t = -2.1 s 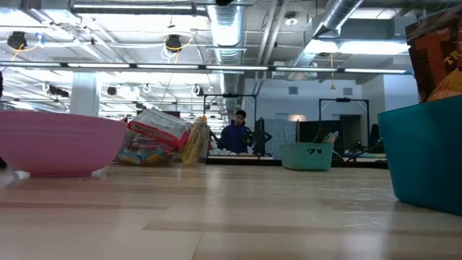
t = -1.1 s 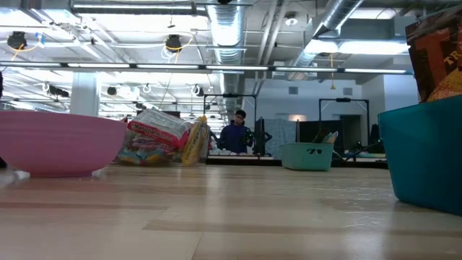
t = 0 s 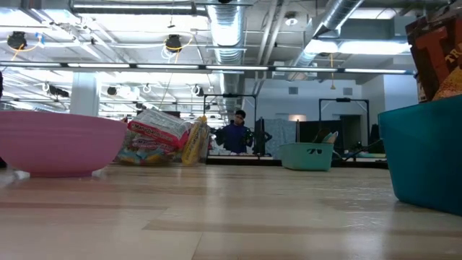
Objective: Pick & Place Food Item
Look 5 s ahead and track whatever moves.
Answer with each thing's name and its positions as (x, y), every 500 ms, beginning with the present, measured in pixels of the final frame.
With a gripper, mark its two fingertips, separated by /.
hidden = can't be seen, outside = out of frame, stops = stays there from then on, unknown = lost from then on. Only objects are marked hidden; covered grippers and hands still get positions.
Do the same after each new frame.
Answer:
brown trail mix bag: (451, 77) (453, 77) (450, 76) (453, 76) (457, 77) (461, 78) stops

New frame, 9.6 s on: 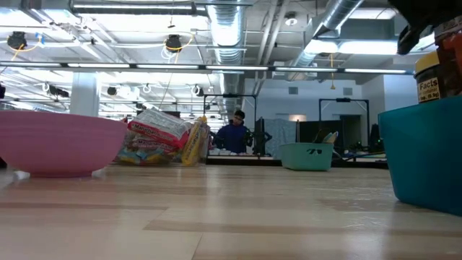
robot's left gripper: outside outside outside (108, 9)/outside (122, 37)/(92, 13) stops
robot's right gripper: outside (365, 25)/(365, 25) (358, 54)/(358, 54) (361, 82)/(361, 82) (366, 99)/(366, 99) stops

